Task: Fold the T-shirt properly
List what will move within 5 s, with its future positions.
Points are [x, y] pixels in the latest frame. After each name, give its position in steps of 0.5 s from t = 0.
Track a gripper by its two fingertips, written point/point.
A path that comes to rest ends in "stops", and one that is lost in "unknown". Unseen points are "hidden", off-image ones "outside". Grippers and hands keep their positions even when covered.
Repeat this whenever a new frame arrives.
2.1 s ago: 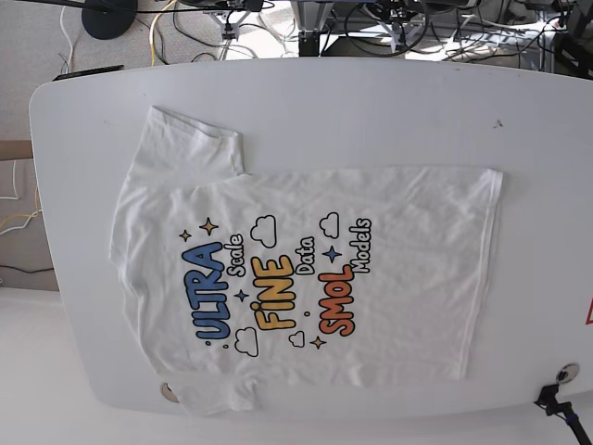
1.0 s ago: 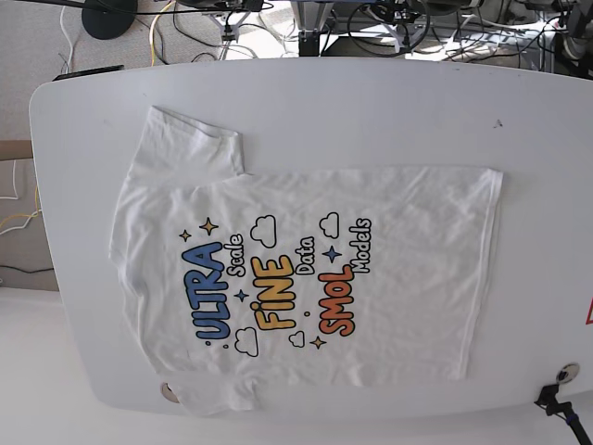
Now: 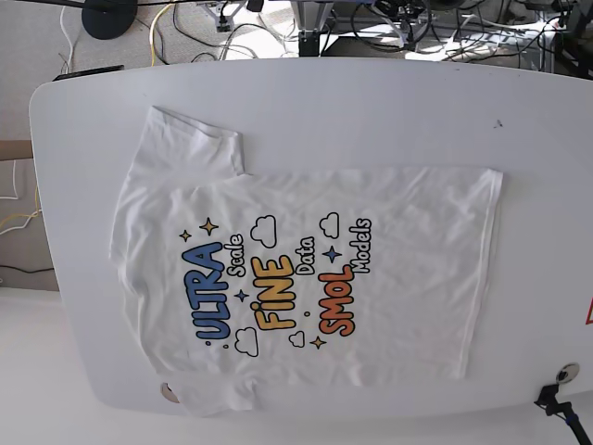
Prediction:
robot's left gripper: [402, 18]/[402, 17] [396, 12]/[396, 12] outside outside outside [462, 20]/[431, 14] [473, 65]/[439, 58] [504, 121]/[471, 118] [535, 162]/[506, 163] [525, 173]/[497, 175] [525, 174]/[498, 176]
robot's right gripper: outside outside outside outside outside [234, 17]/[201, 19] [229, 64]/[191, 65] [197, 117]/[163, 110] [149, 147]/[132, 130] [151, 128]/[140, 107] [159, 143]/[150, 122]

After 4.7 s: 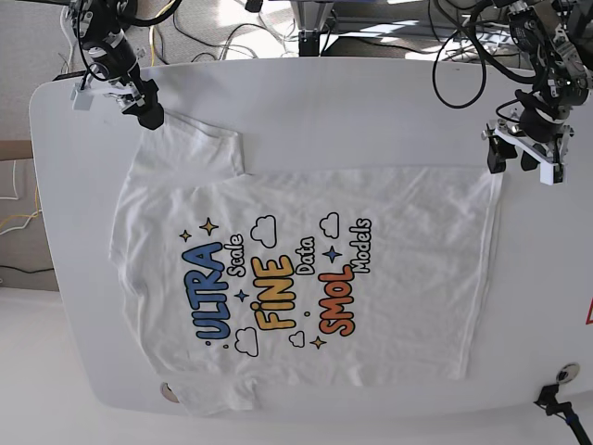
white printed T-shirt: [293, 269] [293, 269] [293, 269] [293, 269] [293, 269] [296, 262] [299, 243] [302, 224] [303, 236] [306, 246] [308, 254]
robot's left gripper: [525, 174]/[497, 176] [525, 173]/[498, 176] [515, 183]/[488, 185] [503, 189]/[478, 191] [491, 187]/[488, 188] [493, 171]/[492, 171] [489, 114]/[488, 114] [492, 153]/[492, 153] [494, 187]/[494, 187] [498, 217]/[497, 217] [502, 237]/[501, 237]
robot's right gripper: [153, 132]/[144, 111] [165, 144]/[157, 123] [160, 136]/[160, 135] [160, 137]/[160, 136] [160, 137]/[160, 136] [158, 128]/[158, 127] [163, 79]/[163, 79] [147, 136]/[146, 135] [139, 202]/[139, 201] [160, 256]/[160, 256] [162, 269]/[162, 269]

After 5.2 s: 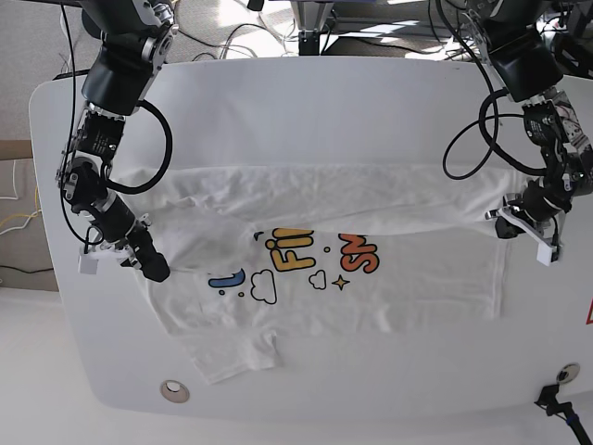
white printed T-shirt: [309, 256] [309, 256] [310, 257] [310, 257] [310, 257] [307, 258] [308, 259] [309, 261] [306, 206] [307, 180] [308, 179]
robot's left gripper: [503, 238]/[503, 238] [516, 242]/[515, 242] [570, 260]/[526, 266] [545, 245]/[493, 223] [532, 213]/[481, 189] [539, 208]/[491, 189] [533, 189]/[488, 176] [498, 193]/[490, 190] [495, 137]/[492, 136] [503, 106]/[499, 104] [527, 110]/[501, 95]
robot's right gripper: [160, 281]/[160, 281] [159, 270]/[159, 269] [156, 280]/[130, 261] [140, 224]/[98, 222] [153, 199]/[113, 200] [141, 201]/[139, 201] [148, 202]/[146, 202] [153, 202]/[151, 202] [141, 137]/[138, 137] [142, 104]/[139, 104] [149, 103]/[124, 106]

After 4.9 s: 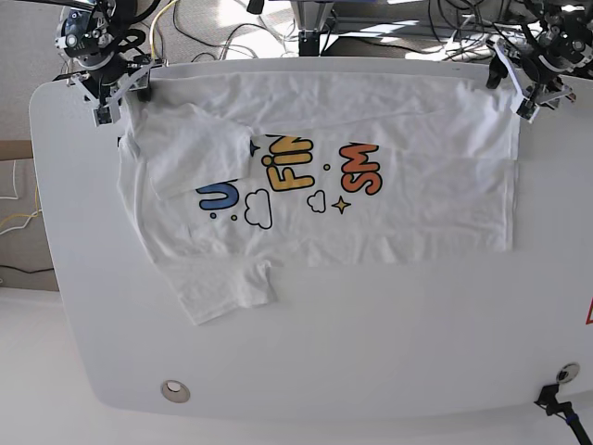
robot's left gripper: [516, 107]/[492, 93] [563, 170]/[535, 155] [537, 248]/[510, 237] [522, 271]/[498, 268] [511, 261]/[488, 259] [511, 260]/[488, 258] [510, 255]/[487, 254] [509, 256]/[492, 257] [498, 256]/[497, 256] [494, 269]/[493, 269] [505, 239]/[504, 239]
robot's right gripper: [146, 103]/[127, 105] [141, 135]/[112, 140] [149, 247]/[120, 249] [171, 319]/[145, 317] [175, 292]/[151, 287] [196, 292]/[178, 289] [189, 287]/[188, 287] [189, 284]/[189, 284] [189, 285]/[188, 285] [185, 295]/[184, 295] [168, 271]/[167, 271]

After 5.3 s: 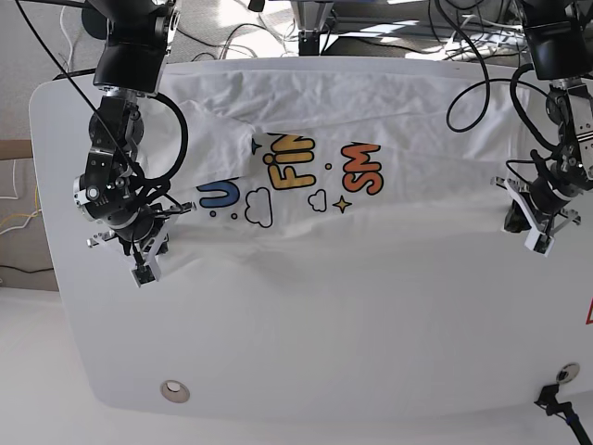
white printed T-shirt: [310, 164] [320, 145] [325, 134] [326, 133] [326, 133] [326, 133] [318, 130] [311, 126] [310, 124] [311, 127] [315, 142]
robot's left gripper: [511, 235]/[510, 234] [519, 213]/[518, 212] [524, 186]/[523, 185] [553, 207]/[526, 190] [545, 206]/[517, 189] [545, 208]/[518, 191] [543, 208]/[515, 191] [541, 208]/[513, 191] [535, 232]/[506, 215] [472, 166]/[472, 166] [475, 157]/[475, 157]
robot's right gripper: [165, 254]/[164, 254] [156, 215]/[155, 215] [156, 188]/[155, 188] [168, 191]/[140, 203] [172, 207]/[145, 214] [173, 188]/[164, 191] [155, 180]/[154, 180] [167, 129]/[166, 129] [183, 165]/[153, 179] [180, 146]/[179, 146] [191, 160]/[190, 161]

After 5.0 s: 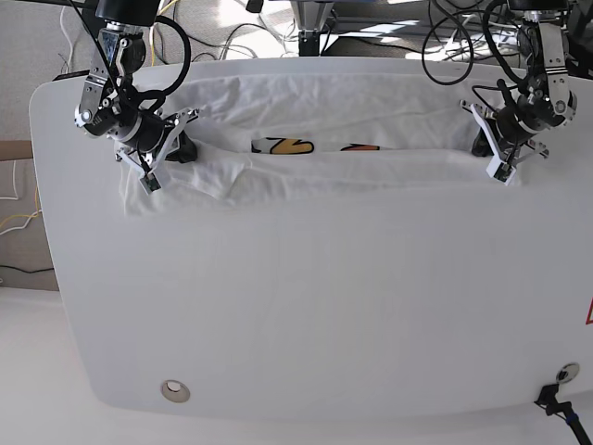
white printed T-shirt: [315, 142] [308, 160] [305, 168] [306, 168] [306, 169] [305, 171] [304, 173] [275, 175] [261, 175] stops
robot's left gripper: [475, 157]/[475, 157] [465, 197]/[465, 197] [537, 207]/[537, 207] [544, 158]/[516, 160] [516, 170]/[490, 170] [486, 190]/[460, 190] [472, 191]/[471, 190] [372, 204]/[371, 204] [326, 196]/[325, 196] [255, 229]/[237, 201] [372, 218]/[347, 192]
robot's right gripper: [191, 160]/[190, 161] [177, 183]/[176, 183] [178, 187]/[177, 187] [181, 188]/[180, 188] [182, 186]/[181, 186] [182, 186]/[182, 186] [182, 186]/[182, 186] [182, 186]/[182, 186] [184, 184]/[184, 184] [190, 185]/[190, 185] [190, 187]/[189, 187]

